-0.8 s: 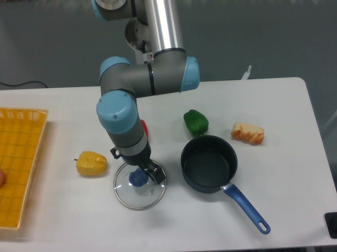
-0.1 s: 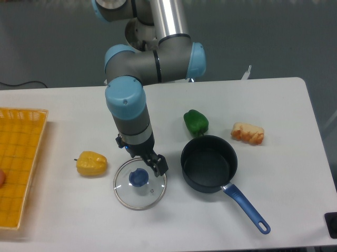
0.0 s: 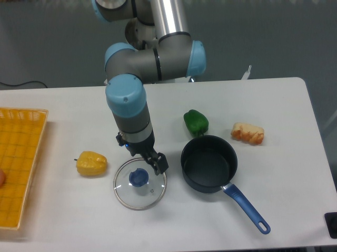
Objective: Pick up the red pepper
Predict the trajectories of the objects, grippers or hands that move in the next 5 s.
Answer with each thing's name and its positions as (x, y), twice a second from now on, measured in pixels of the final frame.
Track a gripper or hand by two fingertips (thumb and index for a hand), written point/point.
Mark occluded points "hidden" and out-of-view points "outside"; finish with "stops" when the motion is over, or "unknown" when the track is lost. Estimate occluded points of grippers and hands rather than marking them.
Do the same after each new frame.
dark saucepan with blue handle: (214, 170) (214, 170) (214, 170) (216, 170) (221, 170) (229, 168) (226, 172) (226, 175) (229, 178) (228, 176) (227, 176)
human hand: outside outside outside (224, 221)/(243, 210) (204, 221)/(218, 221) (205, 224)/(215, 224) (205, 235)/(215, 232) (204, 237)/(216, 235) stops
gripper: (157, 173)/(135, 156) (159, 165)/(133, 152) (159, 147)/(133, 138) (151, 137)/(124, 135) (144, 132)/(118, 129) (146, 131)/(121, 127) (150, 131)/(126, 127) (151, 132)/(127, 127) (149, 132)/(130, 128) (146, 134)/(133, 131) (145, 134)/(134, 132)

